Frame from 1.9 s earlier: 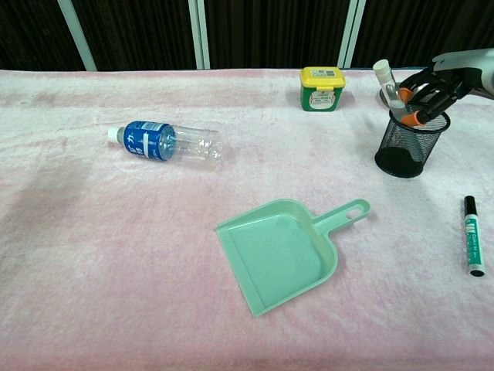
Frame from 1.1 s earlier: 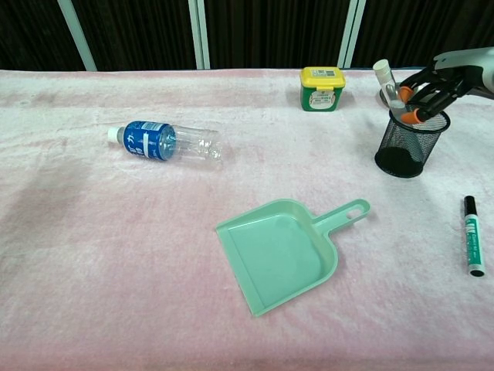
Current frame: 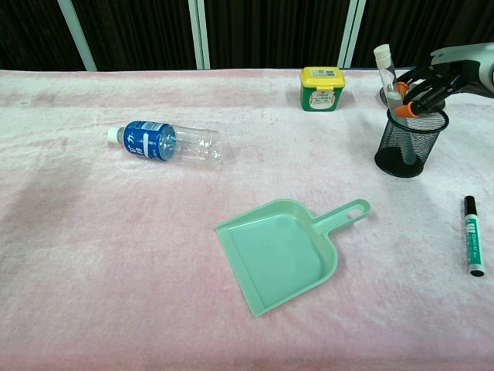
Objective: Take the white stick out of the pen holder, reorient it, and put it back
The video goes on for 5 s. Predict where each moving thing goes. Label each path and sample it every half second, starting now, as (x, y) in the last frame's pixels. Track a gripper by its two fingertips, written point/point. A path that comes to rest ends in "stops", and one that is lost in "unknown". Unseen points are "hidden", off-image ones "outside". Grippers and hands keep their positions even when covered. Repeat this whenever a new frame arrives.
clear tube with white cap: (396, 105) (390, 72) (336, 42) (290, 0) hidden (344, 5) (360, 29) hidden (320, 0) (382, 4) (384, 0)
black gripper with orange fingertips: (395, 111)/(396, 86) (390, 81)/(391, 54) (334, 43)/(335, 13) outside outside (343, 3)/(346, 0) (363, 44)/(355, 8) outside outside (383, 12)/(381, 0) outside

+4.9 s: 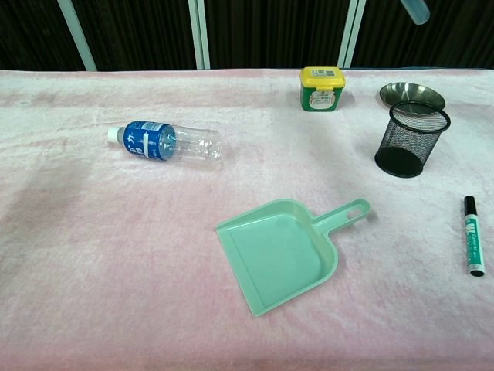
clear tube with white cap: (384, 0) hidden hidden (390, 0) (351, 0) hidden (450, 0) (442, 10) (436, 35) (435, 54) (426, 76)
black gripper with orange fingertips: outside outside outside (415, 13)/(401, 0) outside outside (457, 0)/(455, 0) (445, 2)/(449, 0) (437, 27)/(443, 2) (434, 54)/(440, 26) (423, 83)/(428, 56)

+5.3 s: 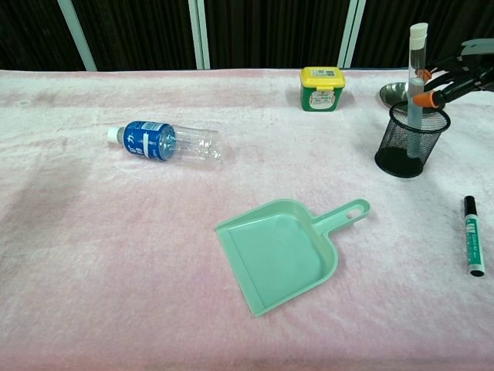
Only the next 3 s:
clear tube with white cap: (416, 90) (414, 100) (413, 109) (411, 113) stops
black mesh pen holder: (411, 140) (412, 140) (416, 141) (421, 143) stops
black gripper with orange fingertips: (413, 100)/(417, 73) (412, 109)/(414, 84) (411, 117)/(413, 92) (411, 121)/(411, 95) (411, 118)/(407, 94) (463, 57)/(450, 21) outside

